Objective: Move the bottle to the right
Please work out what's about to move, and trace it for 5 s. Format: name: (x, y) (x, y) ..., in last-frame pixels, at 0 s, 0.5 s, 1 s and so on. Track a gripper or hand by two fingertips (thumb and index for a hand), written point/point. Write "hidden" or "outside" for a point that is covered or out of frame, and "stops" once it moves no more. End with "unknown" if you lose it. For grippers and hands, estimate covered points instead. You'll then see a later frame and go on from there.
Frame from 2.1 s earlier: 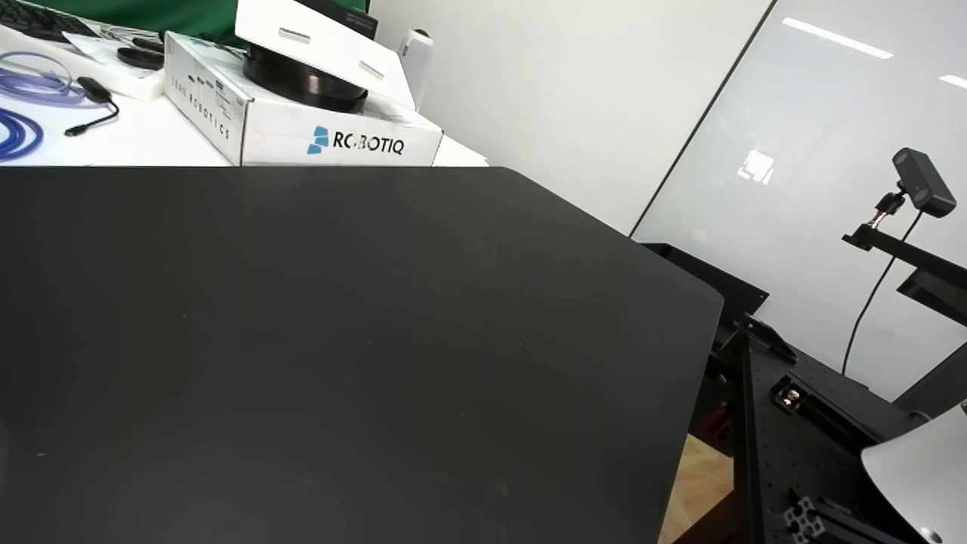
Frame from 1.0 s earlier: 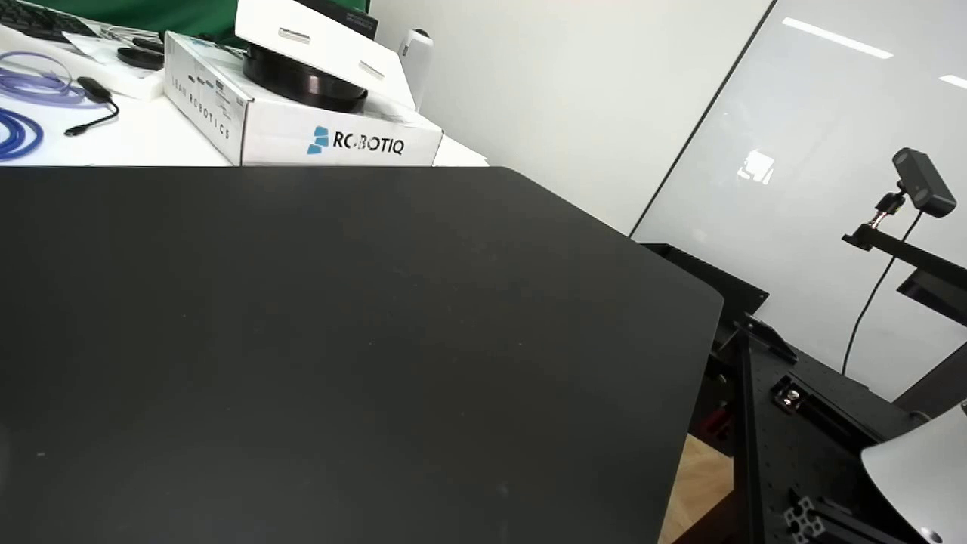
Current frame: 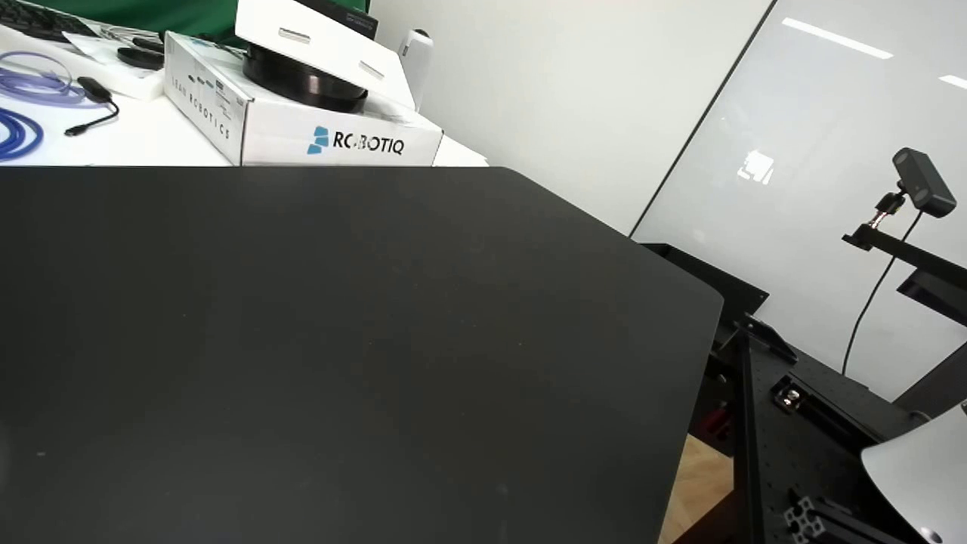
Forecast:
dark bottle with green label: hidden hidden hidden hidden hidden hidden (62, 156) (170, 128) (252, 127) (307, 146) (332, 165)
black robot gripper: outside outside outside outside outside outside (28, 116)/(72, 95) (161, 98)/(175, 83) (250, 103)/(258, 91) (307, 125)/(314, 115) (332, 145)/(338, 135)

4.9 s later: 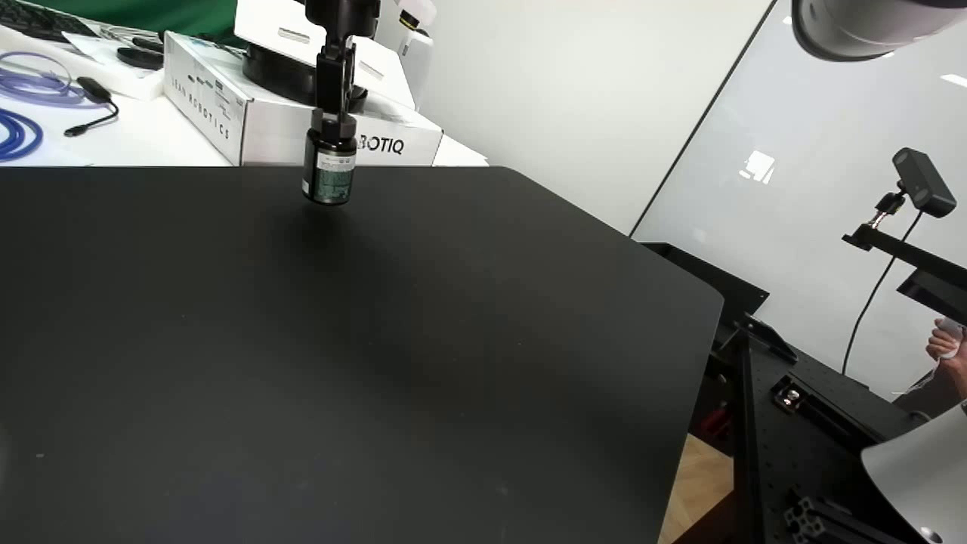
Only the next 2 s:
black robot gripper: (329, 141)/(335, 130) (337, 156)/(343, 146) (332, 154)/(340, 141) (320, 96)/(331, 84) (314, 54)/(328, 42)
human hand: (961, 331)/(937, 320) (960, 337)/(934, 329) (965, 334)/(956, 329) outside outside

